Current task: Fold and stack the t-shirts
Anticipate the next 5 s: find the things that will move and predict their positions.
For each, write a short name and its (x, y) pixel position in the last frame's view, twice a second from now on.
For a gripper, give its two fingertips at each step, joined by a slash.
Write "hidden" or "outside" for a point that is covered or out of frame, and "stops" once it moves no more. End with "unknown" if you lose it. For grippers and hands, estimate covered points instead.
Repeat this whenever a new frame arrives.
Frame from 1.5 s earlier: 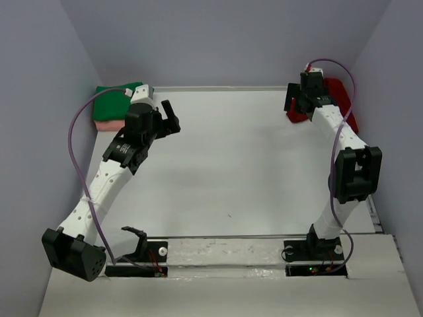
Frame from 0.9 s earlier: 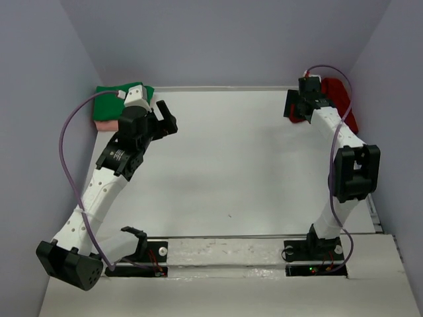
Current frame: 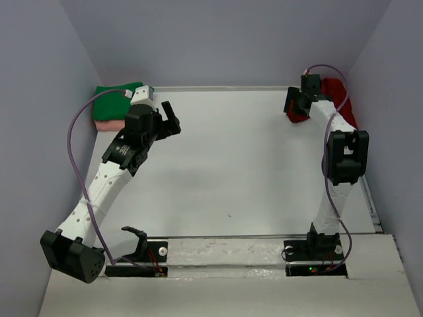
red t-shirt: (327, 104) (327, 104) (327, 104) (327, 104) (327, 104) (327, 104) (333, 99) (309, 110) (278, 128) (275, 136) (268, 140)
robot's left gripper: (156, 126)/(178, 120) (156, 126)/(178, 121) (156, 126)/(178, 121) (157, 126)/(179, 122) (159, 127)/(181, 123) (159, 127)/(181, 123) (160, 128)/(182, 123) (163, 131)/(185, 127) (156, 132)/(178, 126) (151, 126)/(174, 118) (164, 129)/(188, 124)
robot's right gripper: (289, 111)/(307, 113) (290, 110)/(308, 112) (295, 120)/(307, 121) (295, 118)/(305, 119) (299, 114)/(299, 114) (299, 115)/(299, 115) (308, 91)/(308, 91) (322, 22)/(322, 22) (304, 34)/(304, 34) (341, 27)/(341, 27) (381, 18)/(381, 18)

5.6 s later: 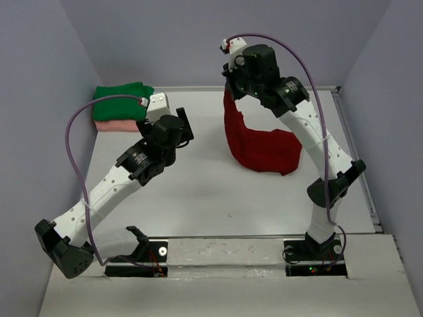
red t-shirt: (259, 144) (228, 165) (196, 187) (192, 187) (230, 158) (255, 142) (257, 141) stops
robot's left gripper: (160, 130)/(184, 124) (146, 130)/(167, 120) (73, 115)/(94, 92) (101, 109)/(124, 94) (108, 115)/(131, 102) (129, 120)/(153, 111) (154, 134)/(177, 132) (157, 148)/(178, 148) (169, 152)/(189, 151) (171, 161)/(188, 158) (165, 162)/(178, 152)
robot's right gripper: (225, 83)/(225, 83) (227, 65)/(227, 65) (167, 115)/(167, 115) (203, 94)/(203, 94) (301, 73)/(301, 73) (287, 105)/(287, 105) (301, 105)/(321, 106) (287, 113)/(305, 114) (276, 121)/(289, 121) (276, 125)/(288, 125) (273, 127)/(285, 127)

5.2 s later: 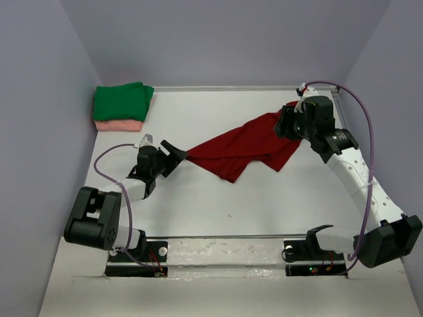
robot's left gripper: (177, 163)/(186, 153) (175, 157)/(182, 147) (174, 156)/(181, 146) (175, 158)/(181, 150) (179, 157)/(183, 152) (180, 155)/(182, 152) (181, 155)/(181, 155) (179, 153)/(179, 153) (179, 154)/(179, 154) (179, 154)/(179, 154) (183, 150)/(183, 150)
robot's right gripper: (273, 128)/(285, 128) (274, 128)/(285, 128) (274, 129)/(285, 129) (274, 129)/(285, 129) (274, 129)/(285, 129) (274, 129)/(285, 129) (274, 137)/(293, 138) (272, 172)/(284, 174) (273, 169)/(283, 171) (277, 168)/(277, 168) (288, 141)/(288, 141)

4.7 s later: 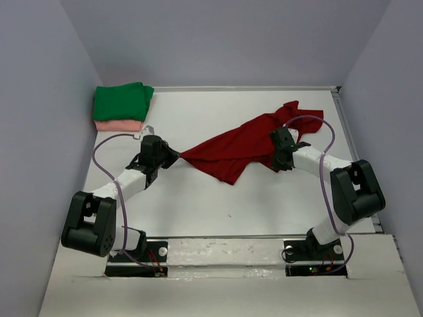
red t-shirt: (258, 141) (258, 141) (258, 141) (258, 141) (258, 141) (258, 141) (258, 141) (258, 141) (257, 139) (258, 132) (282, 122)
robot's left gripper: (179, 154)/(179, 154) (183, 147)/(183, 147) (183, 150)/(183, 150) (183, 150)/(183, 150) (182, 149)/(182, 149) (182, 149)/(182, 149) (182, 149)/(182, 149) (182, 151)/(182, 151) (183, 153)/(183, 153) (174, 123)/(174, 123) (160, 120)/(160, 120)
robot's right gripper: (278, 167)/(278, 167) (282, 125)/(294, 128) (276, 154)/(283, 155) (274, 167)/(281, 168) (274, 167)/(281, 169) (276, 171)/(281, 173) (276, 169)/(281, 170) (277, 166)/(277, 166) (285, 151)/(285, 151) (328, 76)/(328, 76) (390, 33)/(390, 33)

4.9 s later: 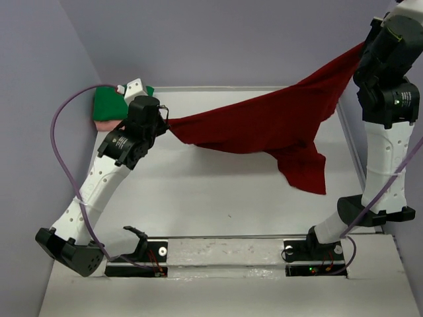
red t-shirt: (281, 124) (274, 120) (255, 130) (258, 151) (258, 157) (254, 114) (251, 182) (243, 169) (236, 153) (237, 147) (238, 146)
robot's left gripper: (160, 120)/(160, 120) (133, 98)/(133, 98) (98, 95)/(98, 95) (86, 94)/(86, 94) (154, 94)/(154, 94) (53, 105)/(53, 105) (87, 107)/(87, 107) (163, 108)/(163, 108) (167, 97)/(167, 97) (175, 93)/(175, 93) (168, 85)/(168, 85)
robot's right gripper: (388, 35)/(388, 35) (415, 34)/(415, 34) outside outside (378, 32)/(378, 32) outside outside (375, 48)/(375, 48) (308, 75)/(308, 75) (311, 79)/(311, 79) (306, 82)/(306, 82)

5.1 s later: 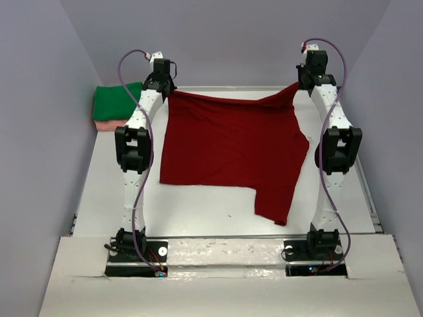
red t-shirt: (238, 145) (238, 147) (238, 150) (238, 152) stops
robot's left gripper: (168, 88)/(168, 88) (169, 94)/(169, 94) (166, 104)/(166, 104) (168, 100)/(168, 100) (159, 107)/(171, 102) (162, 109)/(177, 103) (166, 108)/(180, 103) (167, 107)/(181, 102) (177, 106)/(177, 106) (187, 108)/(187, 108) (192, 108)/(192, 108)
robot's right gripper: (307, 83)/(307, 83) (306, 91)/(306, 91) (308, 95)/(308, 95) (307, 106)/(307, 106) (300, 112)/(300, 112) (301, 115)/(301, 115) (296, 143)/(305, 143) (289, 129)/(302, 129) (280, 116)/(287, 115) (281, 113)/(288, 112) (284, 125)/(291, 123)

